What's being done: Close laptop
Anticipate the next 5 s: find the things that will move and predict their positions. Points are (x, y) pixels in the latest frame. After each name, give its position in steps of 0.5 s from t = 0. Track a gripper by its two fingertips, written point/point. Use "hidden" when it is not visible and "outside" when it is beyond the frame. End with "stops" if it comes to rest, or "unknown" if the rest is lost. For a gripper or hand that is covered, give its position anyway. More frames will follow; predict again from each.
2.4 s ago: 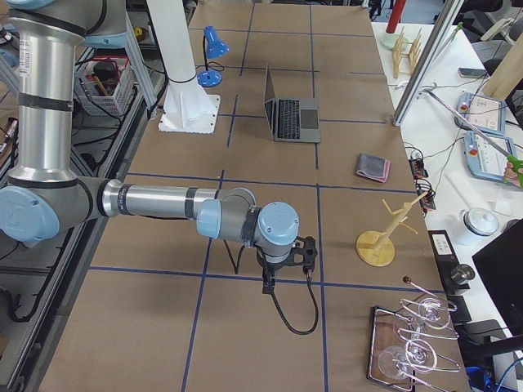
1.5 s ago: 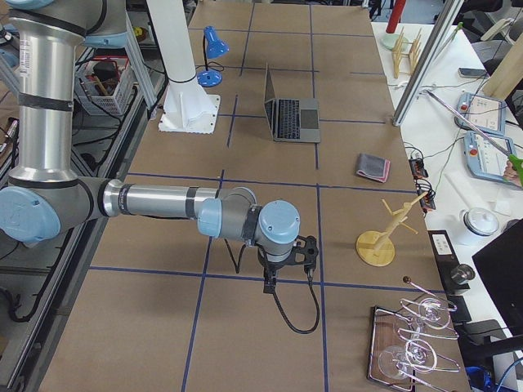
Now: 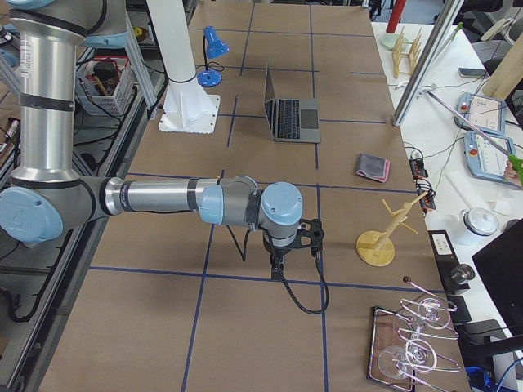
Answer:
robot's left gripper: outside (299, 3)/(299, 8) (289, 23)/(292, 27) (267, 43)/(269, 45) (253, 54)/(253, 54) (247, 66)/(247, 66) (248, 76)/(248, 76) (255, 79)/(255, 80) (268, 75)/(268, 76) (282, 74)/(282, 74) (295, 80)/(295, 80)
robot's right gripper: (278, 243)/(277, 273) (288, 218)/(291, 247) (291, 160)/(291, 186) (276, 121)/(275, 137) (260, 113)/(260, 115) (245, 106)/(245, 106) (245, 106)/(245, 106) (255, 104)/(255, 104) (268, 100)/(268, 100) (283, 100)/(283, 100) (290, 104)/(290, 104)

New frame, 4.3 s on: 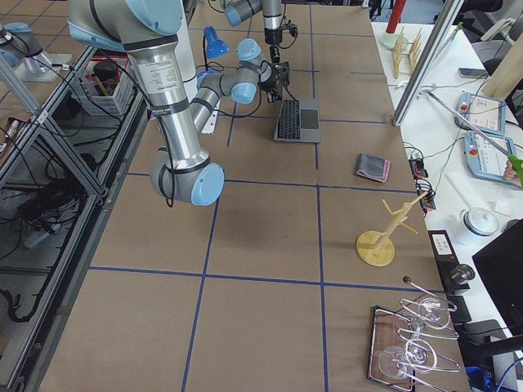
robot's left gripper: (278, 73)/(278, 73) (292, 79)/(292, 79) (299, 83)/(300, 83) (306, 91)/(306, 91) (310, 97)/(310, 97) (312, 103)/(312, 103) (315, 99)/(315, 99) (316, 72)/(319, 75) (320, 39)/(323, 44) (317, 13)/(317, 19) outside/(304, 2)
robot's right gripper: (278, 99)/(278, 99) (289, 103)/(289, 103) (295, 108)/(295, 108) (304, 115)/(304, 115) (310, 114)/(310, 114) (312, 110)/(312, 110) (313, 108)/(313, 108) (313, 109)/(312, 118) (302, 122)/(304, 138) (294, 156)/(300, 176) (292, 195)/(298, 221)

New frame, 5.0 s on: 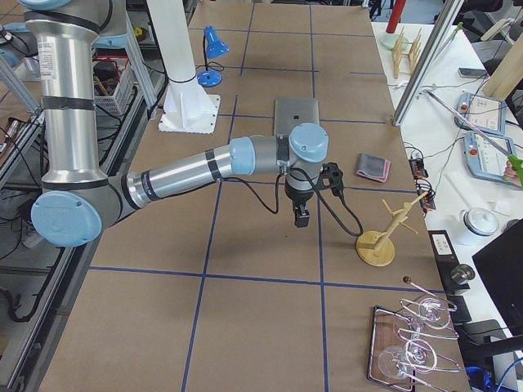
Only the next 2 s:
robot's left gripper: outside/(303, 1) outside stops
robot's right gripper: (292, 197)/(298, 223) (288, 217)/(291, 245) (278, 237)/(277, 266) (273, 252)/(272, 282) (275, 254)/(274, 285)

